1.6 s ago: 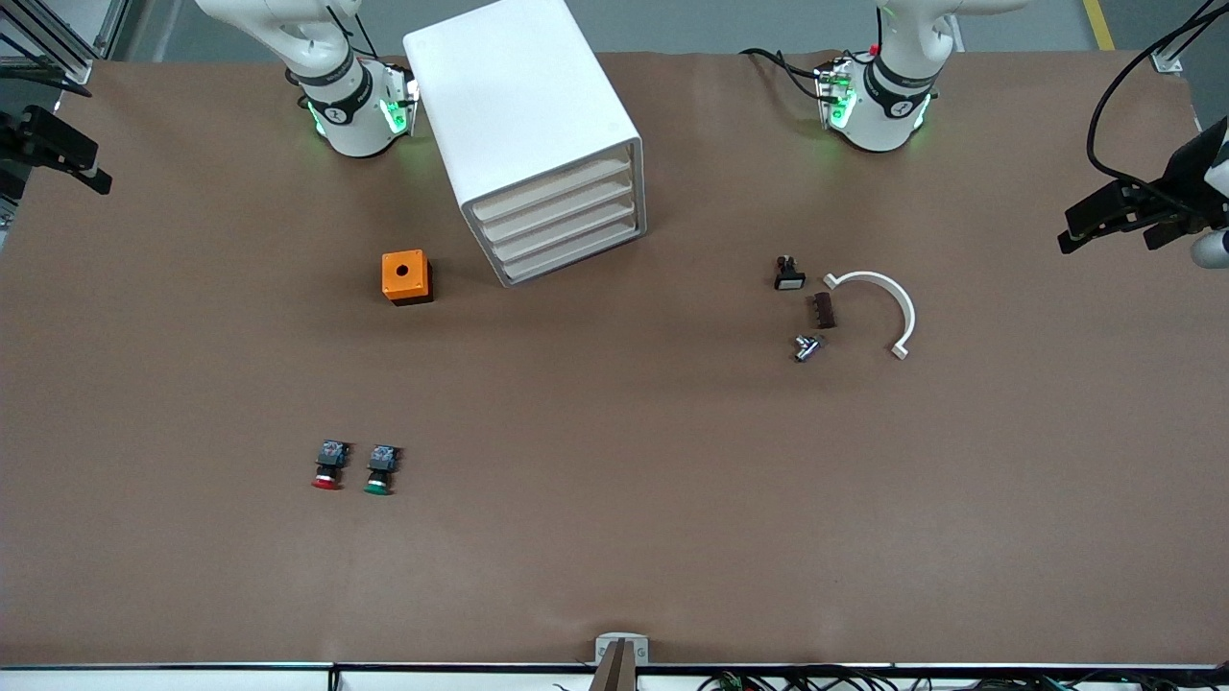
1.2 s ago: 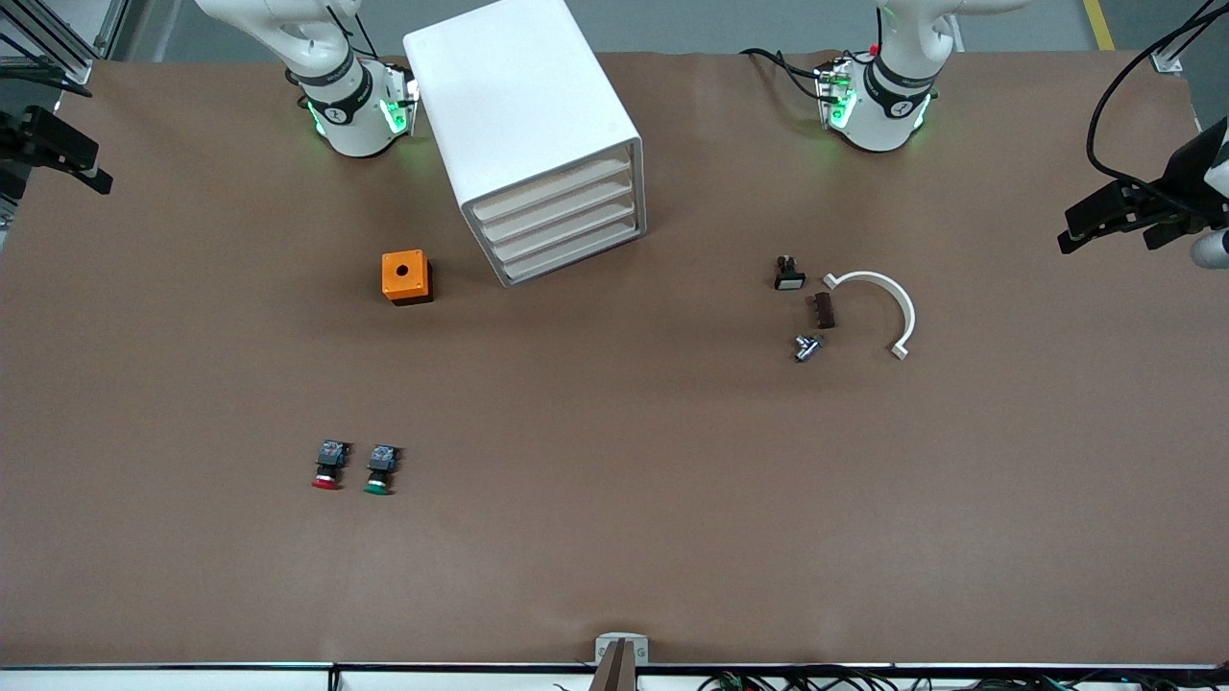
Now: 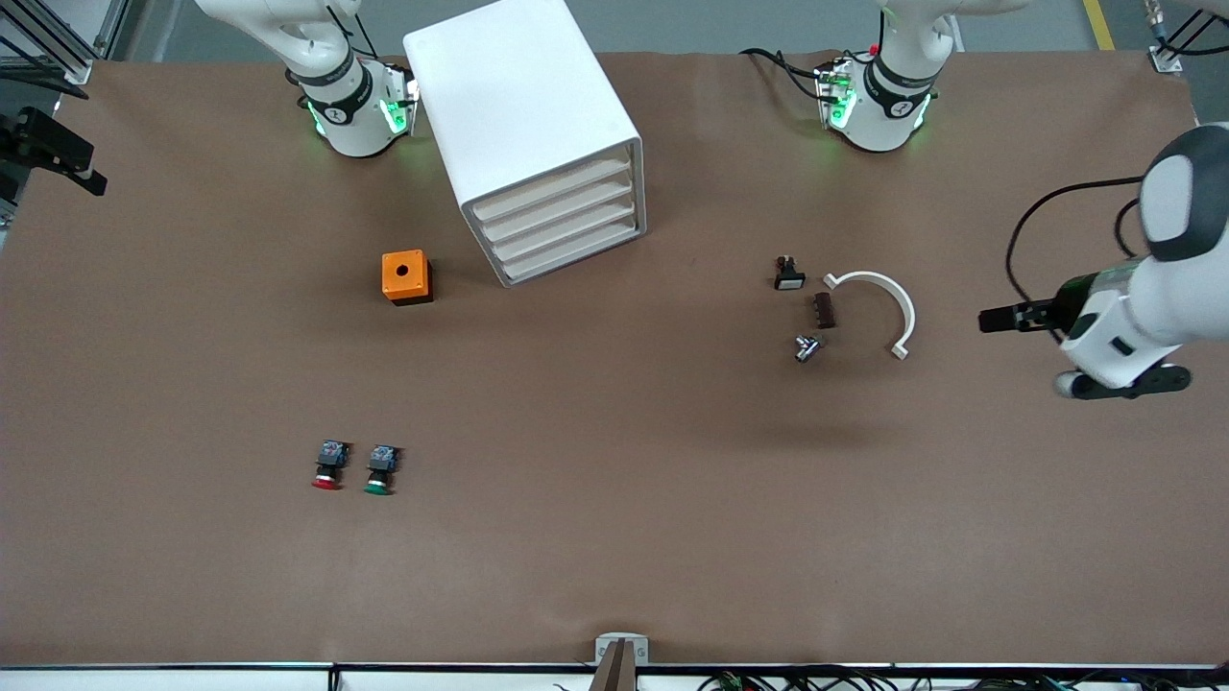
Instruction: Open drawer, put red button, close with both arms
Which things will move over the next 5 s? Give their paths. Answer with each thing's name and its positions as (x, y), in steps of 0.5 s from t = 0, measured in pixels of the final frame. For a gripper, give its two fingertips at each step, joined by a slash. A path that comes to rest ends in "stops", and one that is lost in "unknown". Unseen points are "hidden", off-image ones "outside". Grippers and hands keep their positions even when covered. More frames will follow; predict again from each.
red push button: (330, 464) (330, 464) (330, 464) (330, 464) (330, 464) (330, 464) (330, 464) (330, 464) (328, 464) (324, 446) (366, 394)
white cabinet drawer: (532, 152) (532, 152) (532, 152) (532, 152) (532, 152) (532, 152) (532, 152) (532, 152) (532, 152) (532, 152) (542, 175)
robot's left gripper: (985, 323)/(1050, 315) (849, 335)/(901, 303) (764, 333)/(791, 277) (717, 327)/(726, 273) (673, 303)/(674, 259) (628, 259)/(630, 230) (609, 233)/(609, 209) (597, 214)/(597, 193) (589, 192)/(588, 177) (584, 179)/(583, 174) (592, 195)/(591, 192)
robot's right gripper: (20, 193)/(103, 190) (19, 195)/(103, 191) (94, 284)/(165, 281) (177, 376)/(236, 381) (248, 427)/(301, 437) (289, 442)/(337, 458) (298, 449)/(344, 465) (305, 449)/(349, 464) (325, 455)/(345, 462) (323, 437)/(343, 445) (346, 373)/(365, 388)

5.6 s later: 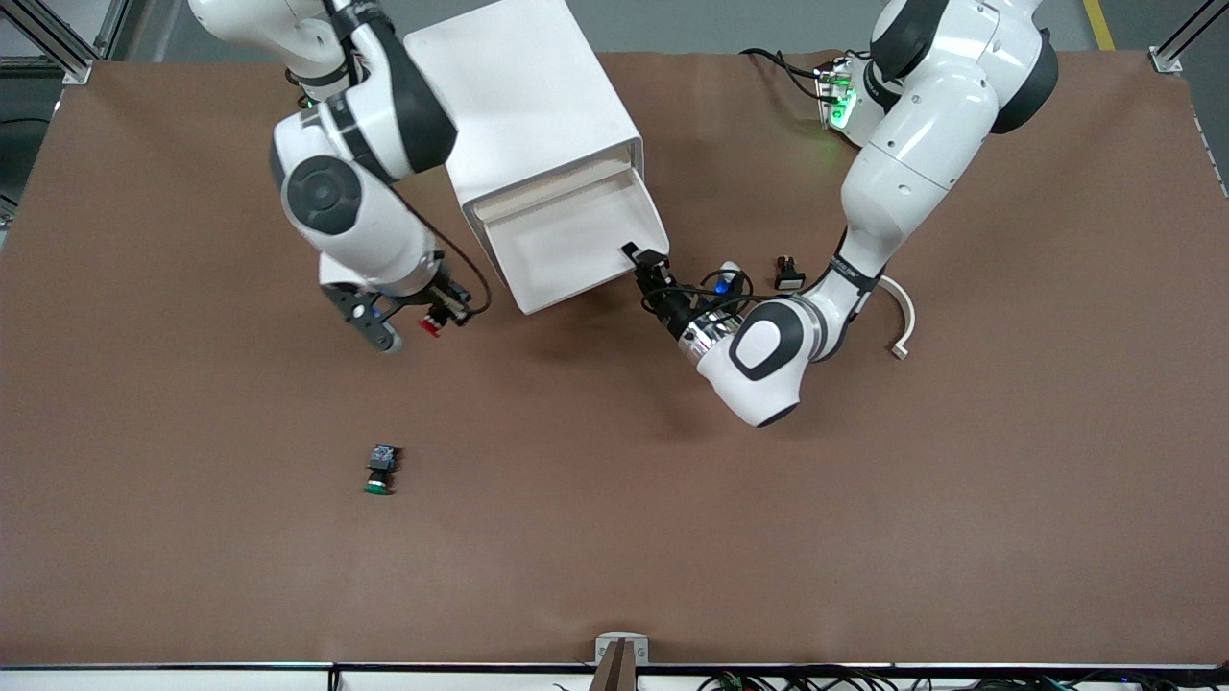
red push button: (440, 315) (530, 270) (573, 251) (595, 240) (609, 238) (613, 237) (614, 236) (614, 236) hidden hidden hidden
white cabinet drawer: (561, 215) (565, 225) (565, 225) (565, 225) (565, 225) (565, 225) (565, 225) (565, 225) (550, 196) (544, 180) (537, 165)
robot's left gripper: (625, 248)/(625, 244) (632, 263)/(632, 246) (636, 307)/(657, 262) (659, 359)/(690, 314) (651, 398)/(687, 356) (631, 387)/(675, 358) (626, 365)/(671, 339) (599, 319)/(645, 294) (573, 280)/(620, 259) (559, 252)/(603, 229) (551, 242)/(593, 214)
robot's right gripper: (447, 295)/(465, 312) (540, 252)/(556, 269) (584, 241)/(597, 259) (600, 227)/(612, 246) (616, 225)/(626, 243) (608, 213)/(633, 256) (501, 251)/(547, 290) (295, 283)/(358, 305) (128, 290)/(199, 292) (78, 288)/(152, 287) (47, 289)/(126, 289)

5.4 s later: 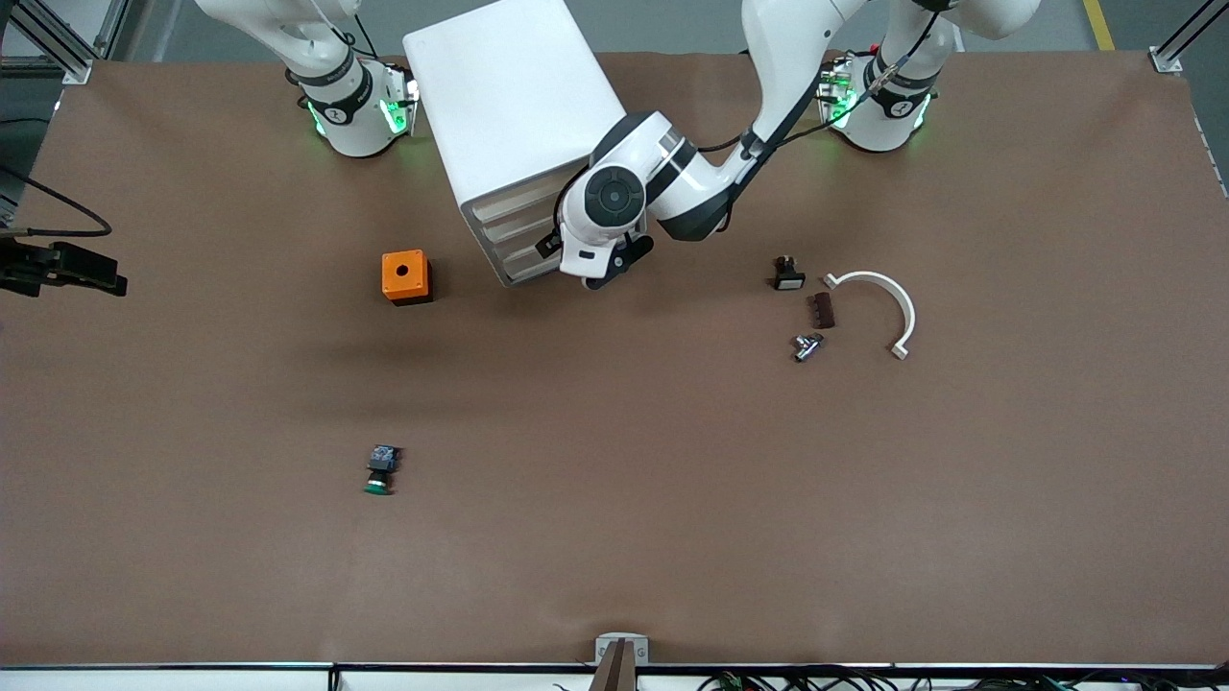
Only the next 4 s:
robot's left gripper: (551, 242)/(591, 212) (552, 245)/(592, 215) (587, 299)/(630, 267) (735, 325)/(790, 294) (896, 283)/(960, 268) (1034, 245)/(1104, 246) (1044, 257)/(1119, 259) (1045, 260)/(1123, 260) (1051, 256)/(1130, 256)
robot's right gripper: (42, 289)/(123, 288) (31, 247)/(112, 247) (16, 214)/(99, 214) stops

